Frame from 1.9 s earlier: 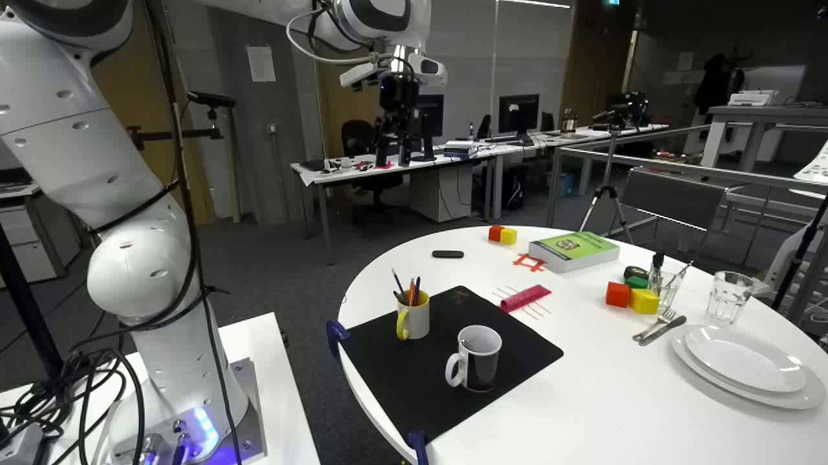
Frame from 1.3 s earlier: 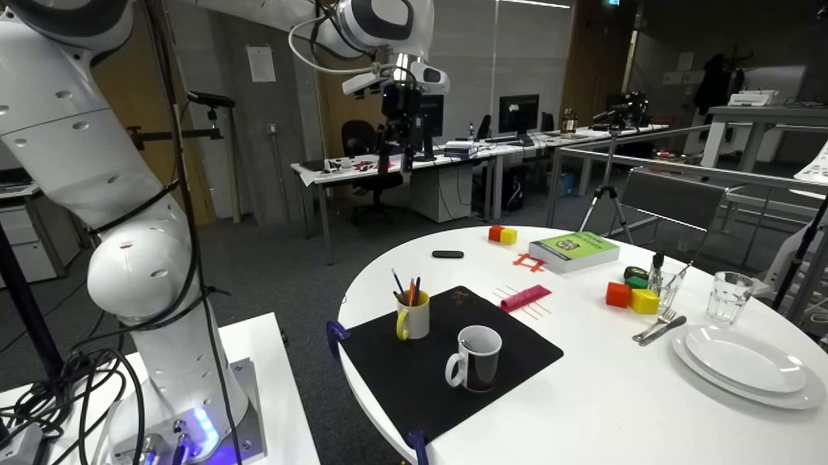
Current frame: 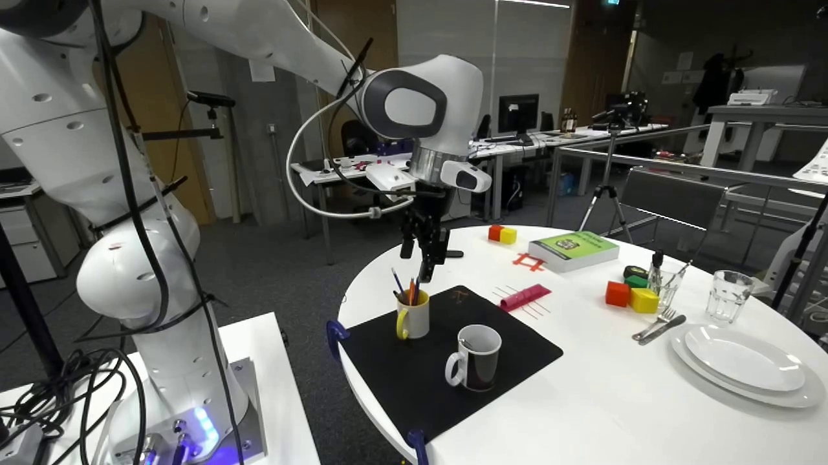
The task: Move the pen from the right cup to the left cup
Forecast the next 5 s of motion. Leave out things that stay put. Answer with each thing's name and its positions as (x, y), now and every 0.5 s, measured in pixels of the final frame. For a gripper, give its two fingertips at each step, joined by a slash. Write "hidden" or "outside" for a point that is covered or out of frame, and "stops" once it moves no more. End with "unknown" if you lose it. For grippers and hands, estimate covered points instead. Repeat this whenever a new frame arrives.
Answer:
gripper: (425, 283)/(407, 261) (450, 273)/(431, 258) (464, 288)/(445, 273) (468, 318)/(448, 300) (460, 331)/(448, 320) (455, 332)/(452, 329) (449, 336)/(449, 335) (452, 339)/(452, 339) (452, 343)/(451, 343) (452, 347)/(452, 347) (463, 346)/(462, 346)

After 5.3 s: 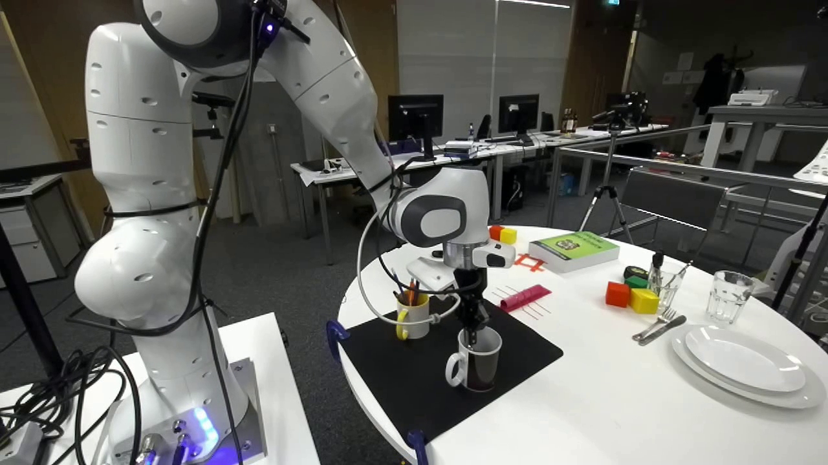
gripper: (472, 345)/(471, 344) (478, 345)/(477, 345) (480, 327)/(480, 326) (449, 319)/(449, 318) (452, 334)/(451, 333) (452, 343)/(452, 343) (463, 345)/(462, 345) (461, 359)/(461, 359) (471, 363)/(471, 363) (472, 364)/(471, 363) (478, 357)/(477, 357)

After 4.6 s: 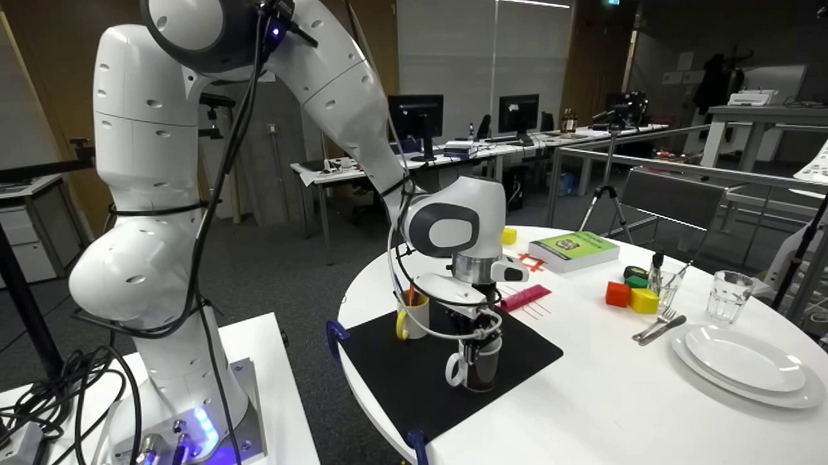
gripper: (472, 362)/(472, 362) (479, 356)/(479, 356) (485, 344)/(484, 344) (486, 339)/(485, 339) (489, 330)/(489, 330) (497, 318)/(496, 318) (499, 321)/(498, 320) (502, 315)/(501, 315) (506, 300)/(487, 292) (507, 290)/(470, 278) (499, 309)/(459, 295)

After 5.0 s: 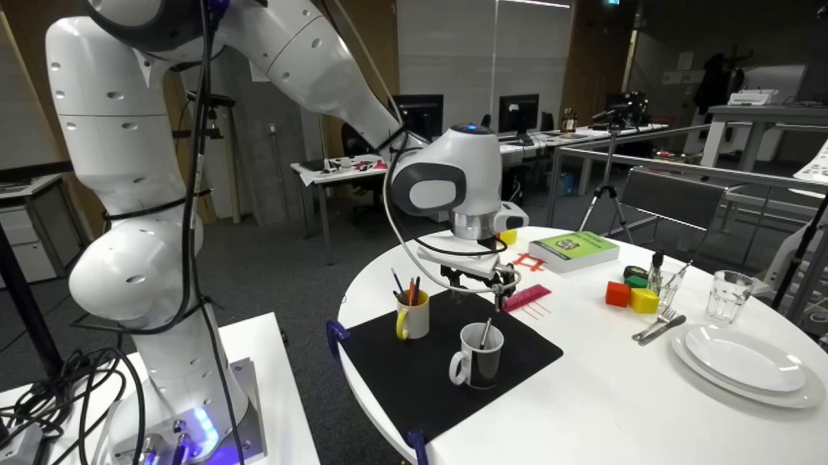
dark grey pen: (483, 347) (483, 347) (483, 347) (483, 347) (483, 347) (483, 347) (485, 342) (487, 337) (489, 329) (492, 305) (494, 280)
gripper: (499, 309)/(459, 295) (497, 310)/(458, 297) (503, 323)/(465, 310) (505, 324)/(469, 311) (506, 321)/(473, 309) (500, 325)/(485, 319) (495, 325)/(491, 324) (496, 323)/(493, 322) (501, 302)/(497, 301) (506, 277)/(502, 277) (502, 253)/(499, 252)

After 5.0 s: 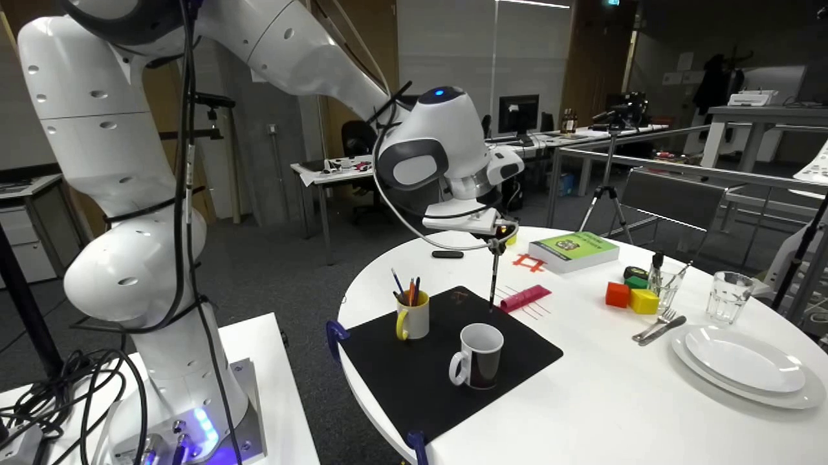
dark grey pen: (494, 280) (475, 261) (457, 254) (444, 254) (442, 256) (431, 270) (426, 276) (424, 280) (422, 285) (421, 288) (420, 292)
gripper: (502, 253)/(499, 252) (484, 235)/(481, 234) (466, 232)/(463, 231) (464, 234)/(462, 232) (461, 236)/(459, 234) (449, 247)/(447, 245) (445, 254)/(442, 252) (439, 259)/(436, 257) (437, 262)/(434, 261) (435, 268)/(432, 267) (433, 271)/(430, 270)

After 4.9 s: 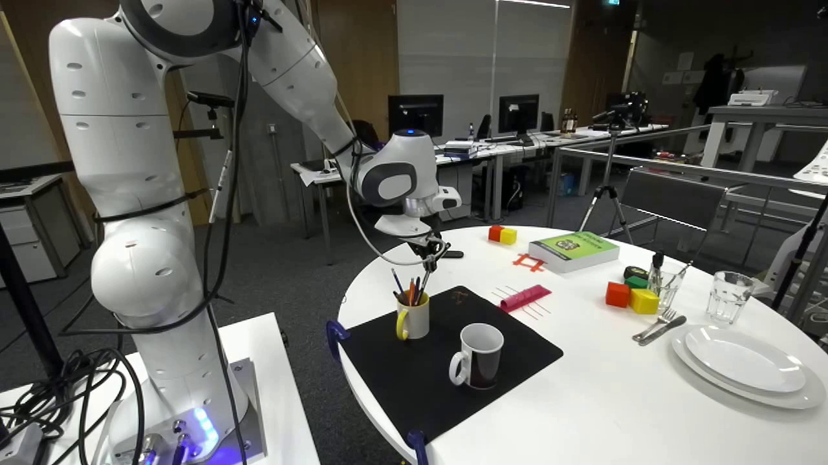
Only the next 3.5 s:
dark grey pen: (420, 291) (420, 298) (419, 304) stops
gripper: (433, 270)/(431, 269) (434, 274)/(431, 274) (432, 284)/(429, 283) (430, 286)/(427, 284) (439, 288)/(420, 280) (448, 280)/(420, 269) (439, 269)/(410, 258) (421, 268)/(390, 259)

